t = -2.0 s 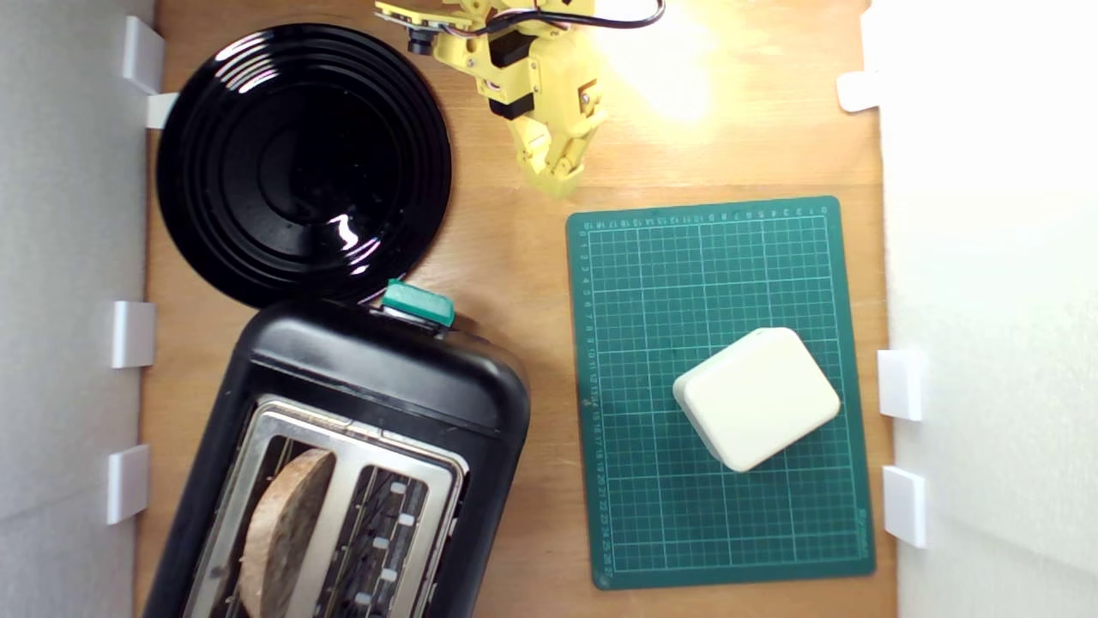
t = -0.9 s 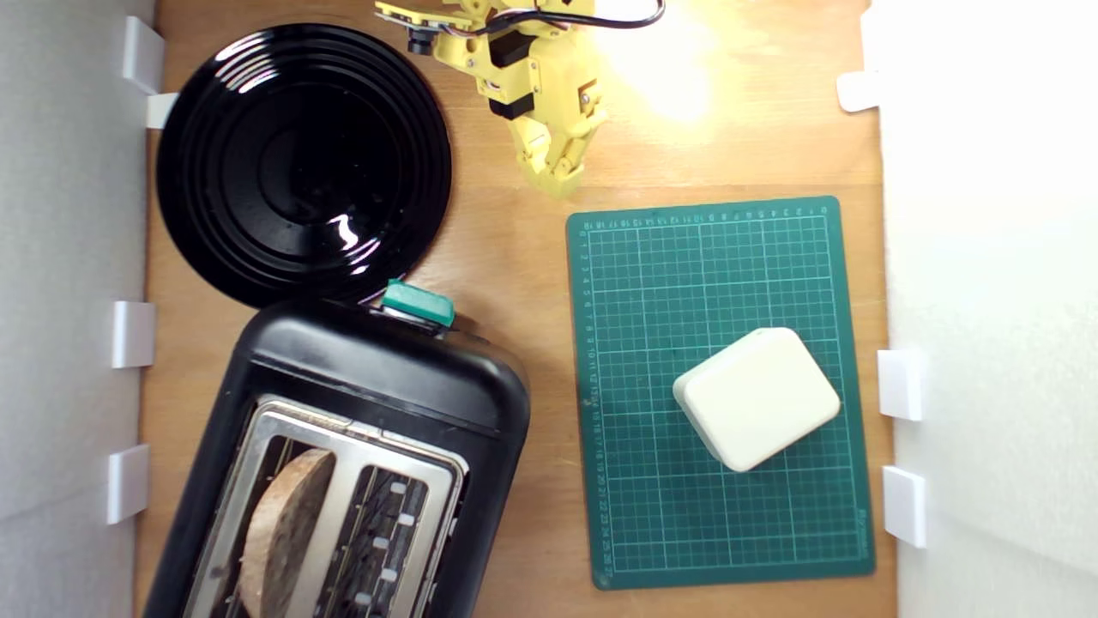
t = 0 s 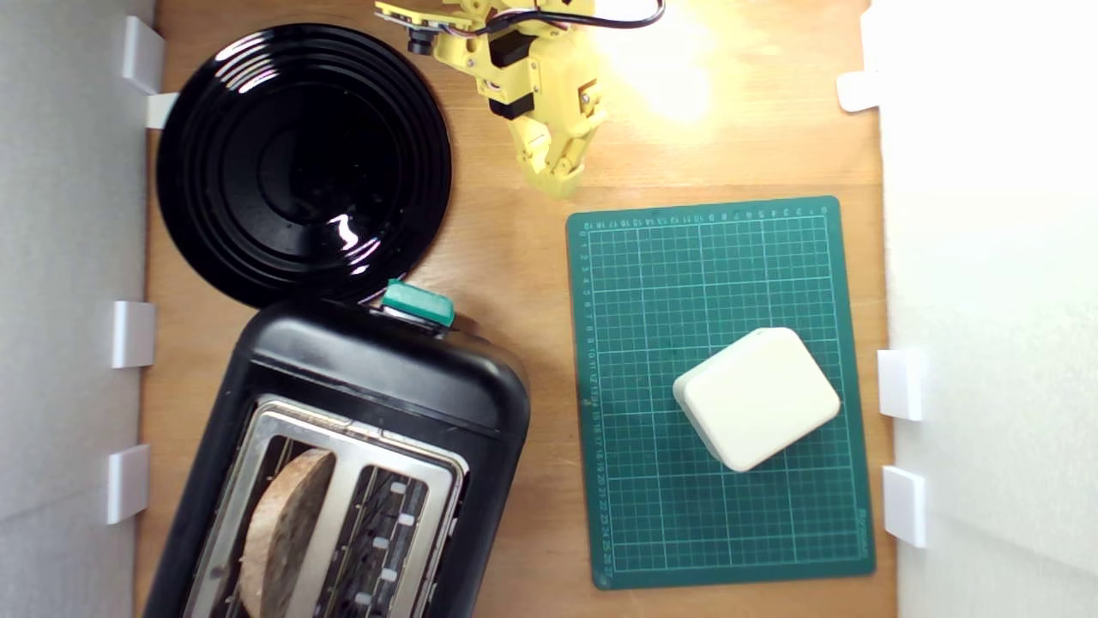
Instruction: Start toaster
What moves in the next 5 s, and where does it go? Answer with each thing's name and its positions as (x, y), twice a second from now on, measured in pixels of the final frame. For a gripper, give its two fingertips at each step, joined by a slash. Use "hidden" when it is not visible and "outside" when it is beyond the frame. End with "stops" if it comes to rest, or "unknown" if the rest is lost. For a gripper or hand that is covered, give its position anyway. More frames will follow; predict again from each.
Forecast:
slice of bread: (283, 536) (283, 536) (283, 536) (283, 536) (283, 536) (283, 536) (283, 536) (284, 535) (293, 530) (304, 521) (307, 517)
yellow robot gripper: (552, 192)/(564, 191) (552, 192)/(564, 191) (552, 192)/(564, 191) (525, 189)/(537, 191) (486, 217)/(498, 219) (445, 252)/(458, 255) (405, 287)/(419, 290) (411, 306)/(425, 309) (419, 315)/(432, 318) (426, 318)/(439, 321) (427, 319)/(441, 322)

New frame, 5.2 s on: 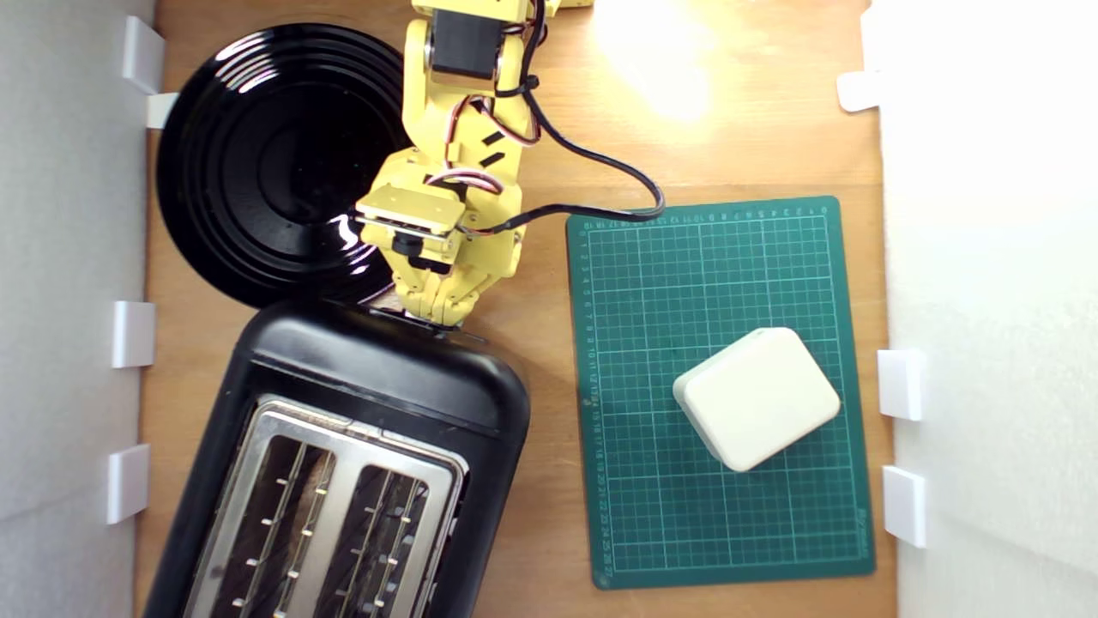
yellow robot gripper: (427, 319)/(441, 323) (427, 319)/(441, 323) (427, 319)/(441, 323) (425, 319)/(439, 323) (448, 245)/(460, 249) (467, 283)/(480, 287) (528, 238)/(542, 239) (550, 218)/(564, 218) (547, 215)/(560, 215) (544, 212)/(558, 212) (546, 205)/(559, 205)

